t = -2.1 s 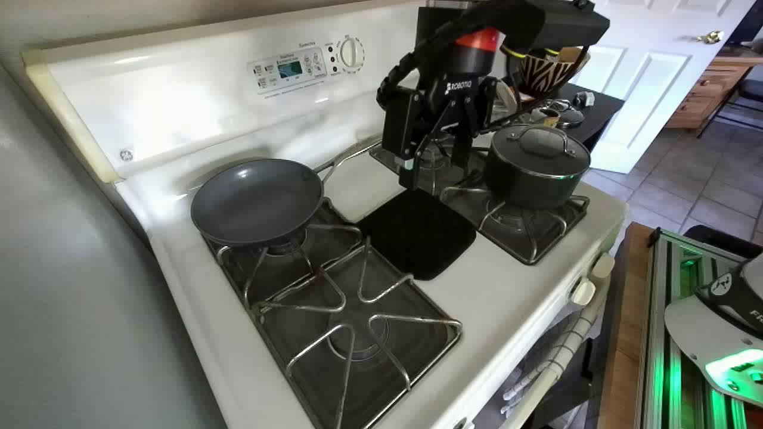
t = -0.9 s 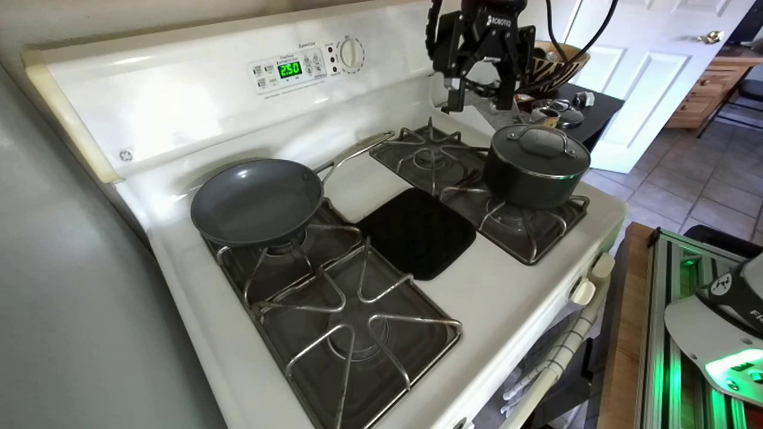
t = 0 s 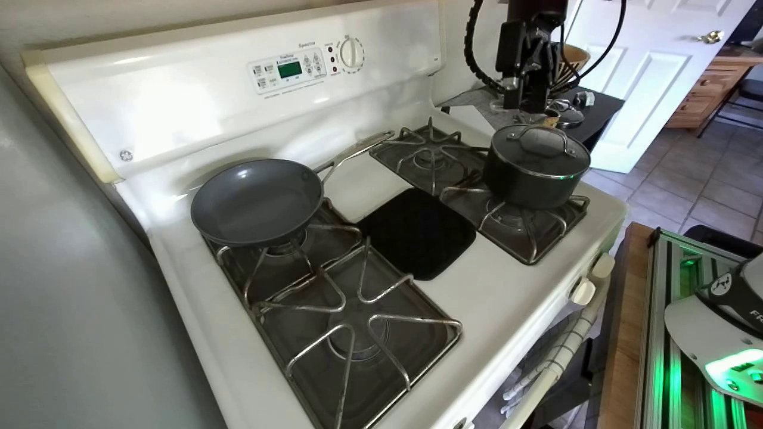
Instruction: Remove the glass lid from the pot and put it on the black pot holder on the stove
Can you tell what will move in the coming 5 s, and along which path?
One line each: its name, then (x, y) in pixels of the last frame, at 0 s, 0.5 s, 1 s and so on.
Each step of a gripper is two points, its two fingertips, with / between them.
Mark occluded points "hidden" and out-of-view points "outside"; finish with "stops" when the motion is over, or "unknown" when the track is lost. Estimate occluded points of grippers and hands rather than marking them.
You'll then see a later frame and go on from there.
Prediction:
gripper: (537, 114)/(514, 111) (547, 116)/(525, 111) (547, 113)/(531, 110) (567, 112)/(560, 110) (566, 125)/(565, 121) (551, 130)/(550, 123) (539, 138)/(536, 129) (533, 143)/(531, 139) (527, 147)/(527, 147) stops

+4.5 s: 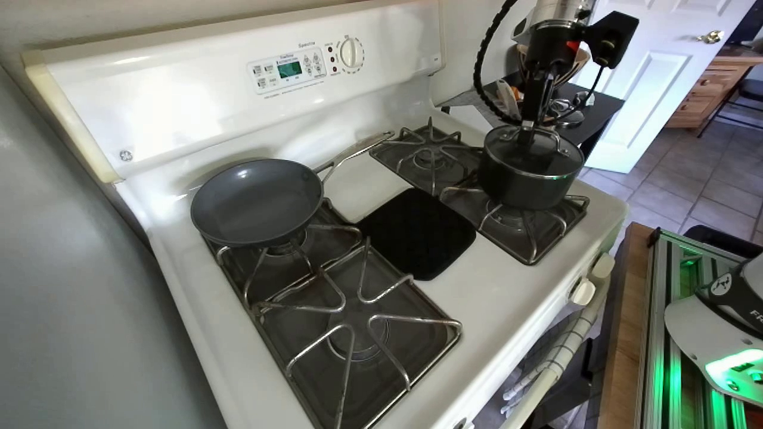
glass lid: (534, 151) (530, 149) (527, 147) (525, 143) (523, 139) (508, 143) (494, 147) (464, 179) (435, 199) (422, 215) (414, 225)
gripper: (524, 147)/(524, 147) (522, 143)/(522, 143) (519, 142)/(519, 142) (515, 141)/(515, 141) (517, 133)/(517, 133) (513, 131)/(513, 131) (489, 140)/(489, 140) (461, 173)/(461, 173) (433, 196)/(433, 196) (418, 213)/(418, 213) (411, 223)/(411, 223)

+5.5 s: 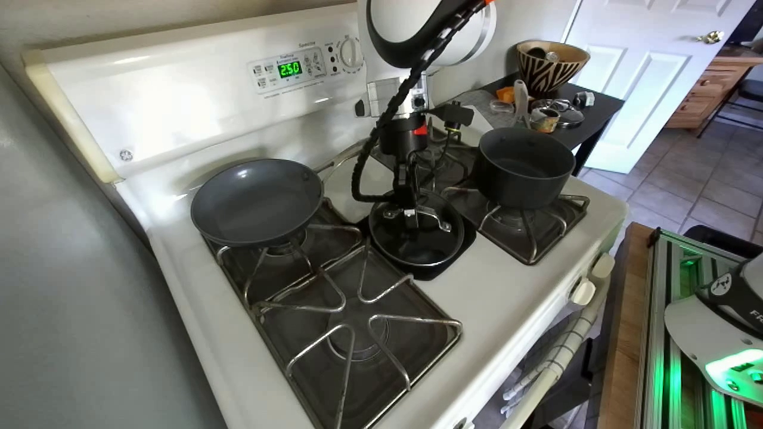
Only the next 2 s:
gripper: (414, 226)/(414, 226) (416, 226)/(416, 228) (413, 206)/(412, 221) (404, 149)/(404, 167) (411, 91)/(411, 111)

